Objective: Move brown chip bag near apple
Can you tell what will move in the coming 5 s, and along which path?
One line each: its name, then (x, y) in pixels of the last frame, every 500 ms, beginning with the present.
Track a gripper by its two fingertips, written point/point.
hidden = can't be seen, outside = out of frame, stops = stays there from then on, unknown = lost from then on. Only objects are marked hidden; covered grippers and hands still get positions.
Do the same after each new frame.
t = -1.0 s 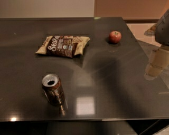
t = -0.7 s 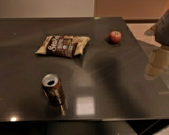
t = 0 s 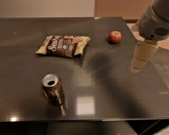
brown chip bag: (64, 46) (64, 46) (64, 46) (64, 46) (64, 46) (64, 46) (63, 46) (63, 46) (64, 45) (70, 43) (76, 40)
robot gripper: (134, 71)/(132, 30) (117, 65)/(117, 28) (101, 62)/(105, 28) (86, 58)/(92, 28) (76, 54)/(84, 28) (72, 53)/(80, 29) (72, 51)/(78, 32) (74, 50)/(78, 36) (78, 46)/(79, 43) (83, 42)/(84, 39) (89, 37)/(90, 35)

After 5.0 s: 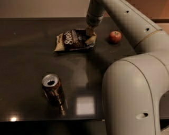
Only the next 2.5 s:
brown chip bag: (76, 40) (81, 37) (85, 36) (88, 35) (88, 36) (88, 37)
robot gripper: (89, 37)/(90, 35) (93, 34)/(95, 32) (97, 32)/(98, 30) (99, 32)/(101, 28) (98, 34)/(101, 25) (97, 36)/(102, 21)

